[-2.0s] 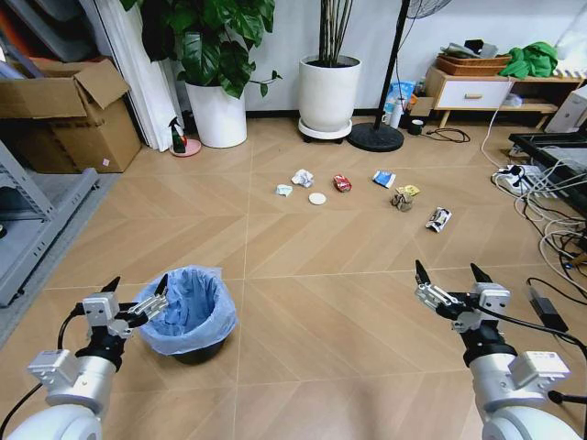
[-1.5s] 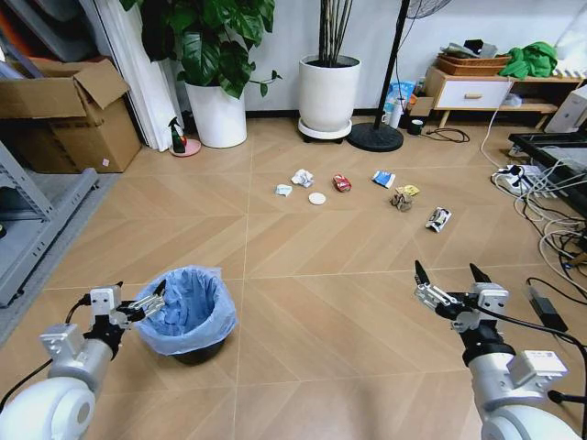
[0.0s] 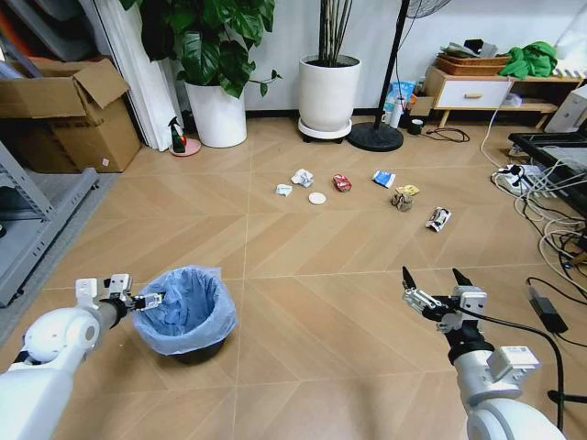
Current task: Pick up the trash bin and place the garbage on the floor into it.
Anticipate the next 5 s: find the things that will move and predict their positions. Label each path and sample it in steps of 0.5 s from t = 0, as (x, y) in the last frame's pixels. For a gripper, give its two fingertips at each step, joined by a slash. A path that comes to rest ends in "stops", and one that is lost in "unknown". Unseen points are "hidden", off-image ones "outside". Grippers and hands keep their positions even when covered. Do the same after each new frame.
trash bin with blue liner: (186, 314) (186, 313) (187, 313) (187, 312) (188, 311) (185, 300) (187, 293) (193, 295) (198, 297) (203, 297) (205, 296)
white round plastic lid: (317, 198) (317, 198) (317, 198) (317, 198) (317, 198) (317, 198) (317, 198) (318, 200) (318, 204) (319, 214) (322, 229)
crumpled white paper: (303, 178) (303, 178) (303, 178) (303, 178) (303, 178) (303, 178) (303, 178) (303, 179) (304, 183) (304, 192) (305, 204)
light blue face mask: (284, 190) (284, 190) (284, 190) (284, 190) (284, 190) (284, 190) (284, 190) (284, 192) (284, 196) (283, 205) (284, 219)
robot's left gripper: (131, 297)/(163, 294) (138, 302)/(169, 301) (146, 303)/(162, 303) (153, 304)/(154, 304) (155, 301)/(155, 301) (153, 290)/(153, 290) (143, 291)/(143, 291) (152, 291)/(152, 291) (156, 292)/(156, 292) (161, 291)/(161, 291) (163, 289)/(163, 289)

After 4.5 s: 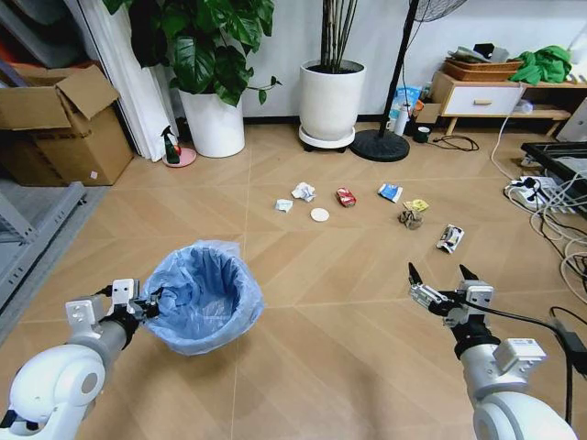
white round plastic lid: (319, 214) (322, 229) (326, 247) (331, 275) (337, 308) (340, 329) (341, 333) stops
crumpled white paper: (304, 192) (305, 204) (308, 220) (311, 242) (314, 269) (317, 286) stops
light blue face mask: (283, 205) (284, 219) (286, 235) (287, 260) (287, 290) (288, 308) (288, 312) stops
robot's right gripper: (457, 266)/(413, 265) (457, 266)/(413, 265) (457, 267)/(413, 266) (456, 267)/(412, 266) (455, 268)/(411, 267) (453, 273)/(410, 272) (439, 289)/(403, 288) (393, 314)/(365, 318) (375, 310)/(352, 321) (363, 317)/(341, 328) (358, 321)/(336, 332)

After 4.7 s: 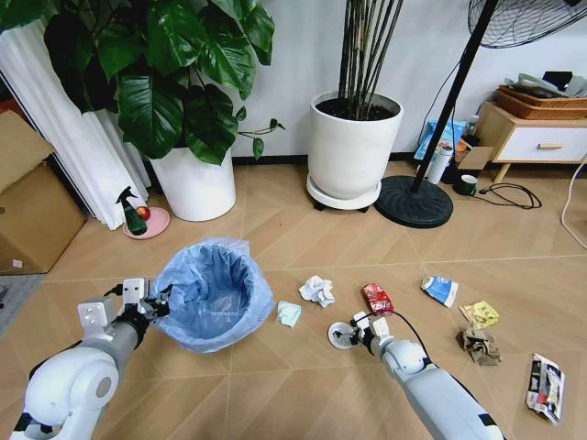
white round plastic lid: (341, 335) (343, 334) (345, 332) (346, 330) (344, 332) (343, 334) (345, 320) (339, 278) (296, 230) (233, 226) (219, 265)
robot's right gripper: (359, 318)/(337, 330) (358, 322)/(336, 332) (355, 324)/(338, 332) (351, 327)/(342, 331) (352, 330)/(345, 333) (351, 333)/(351, 333) (351, 320)/(351, 320) (356, 276)/(356, 276) (309, 217)/(309, 217) (227, 208)/(227, 208) (225, 248)/(223, 250)

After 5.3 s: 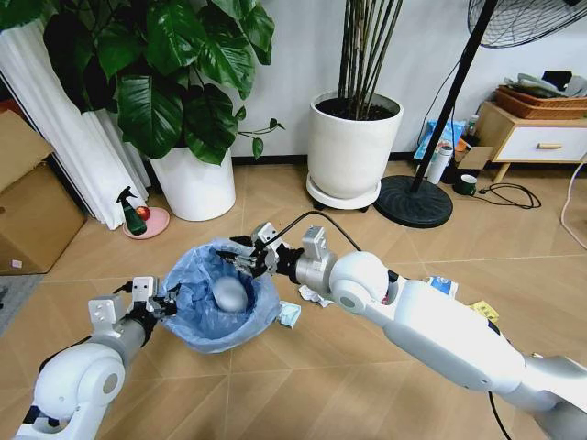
white round plastic lid: (230, 294) (230, 313) (231, 318) stops
crumpled white paper: (317, 291) (317, 291) (317, 291) (317, 291) (317, 291) (316, 291) (315, 291) (315, 289) (315, 270) (297, 226) (261, 244)
robot's right gripper: (232, 241)/(220, 253) (264, 213)/(237, 233) (346, 228)/(322, 241) (347, 261)/(325, 273) (331, 278)/(310, 287) (334, 283)/(313, 292) (327, 287)/(316, 292) (321, 291)/(321, 291) (323, 275)/(323, 275) (306, 215)/(306, 215) (259, 206)/(259, 206)

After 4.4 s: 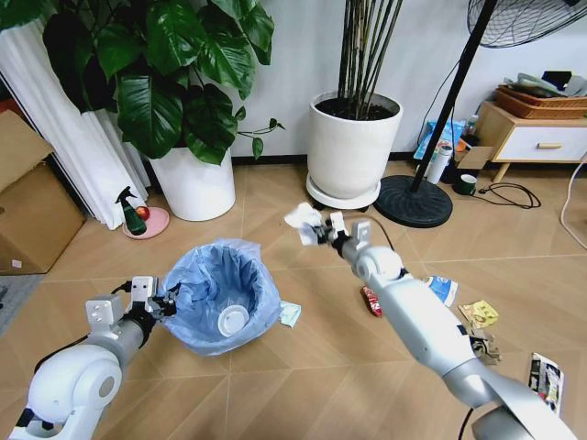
crumpled white paper: (305, 223) (268, 240) (231, 258) (210, 273) (210, 282) (213, 290) (221, 301) (229, 310) (230, 312) stops
robot's right gripper: (313, 227)/(313, 227) (267, 202)/(267, 202) (225, 247)/(224, 248) (226, 263)/(221, 269) (234, 252)/(216, 275) (242, 244)/(219, 274) (261, 225)/(237, 251) (334, 235)/(310, 250) (323, 292)/(303, 307) (303, 302)/(283, 317) (296, 303)/(277, 318)

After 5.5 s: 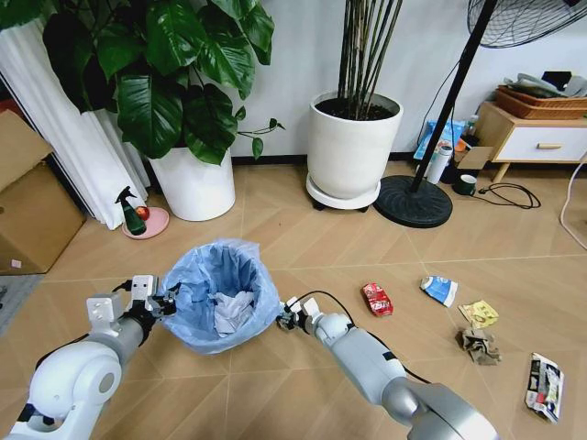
light blue face mask: (287, 313) (286, 313) (293, 290) (293, 238) (251, 208) (225, 253) (221, 263) (204, 302) (204, 301) (205, 301) (213, 292)
robot's right gripper: (287, 308)/(276, 317) (285, 314)/(284, 314) (295, 303)/(295, 303) (297, 239)/(297, 239) (258, 202)/(258, 202) (228, 252)/(228, 252) (226, 258)/(217, 270) (235, 251)/(212, 279) (237, 249)/(213, 278) (241, 255)/(215, 280) (249, 259)/(222, 279)

